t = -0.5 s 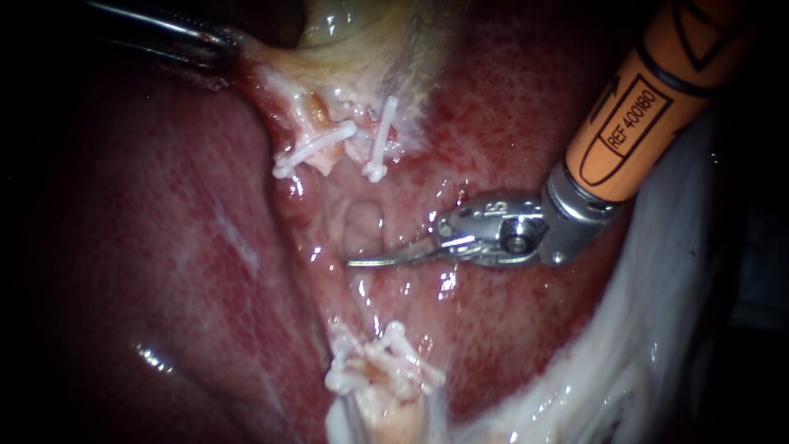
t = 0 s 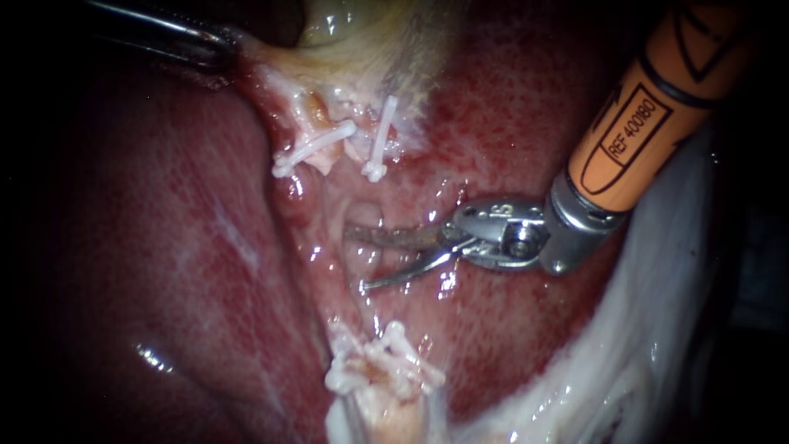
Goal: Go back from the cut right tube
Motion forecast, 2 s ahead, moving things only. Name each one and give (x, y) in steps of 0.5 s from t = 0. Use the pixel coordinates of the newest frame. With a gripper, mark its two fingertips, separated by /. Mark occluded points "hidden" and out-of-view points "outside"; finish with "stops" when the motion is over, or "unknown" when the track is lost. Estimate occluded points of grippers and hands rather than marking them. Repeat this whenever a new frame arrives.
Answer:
gallbladder with clipped tube ends: (349, 74) (349, 74) (349, 74) (349, 74) (374, 84)
left gripper: (249, 49)/(239, 81) (249, 49)/(239, 81) (248, 49)/(238, 81) (249, 49)/(239, 81) (293, 91)/(279, 122)
right gripper: (344, 229)/(365, 287) (367, 236)/(382, 291) (459, 210)/(467, 285) (496, 208)/(508, 287) (501, 203)/(507, 282)

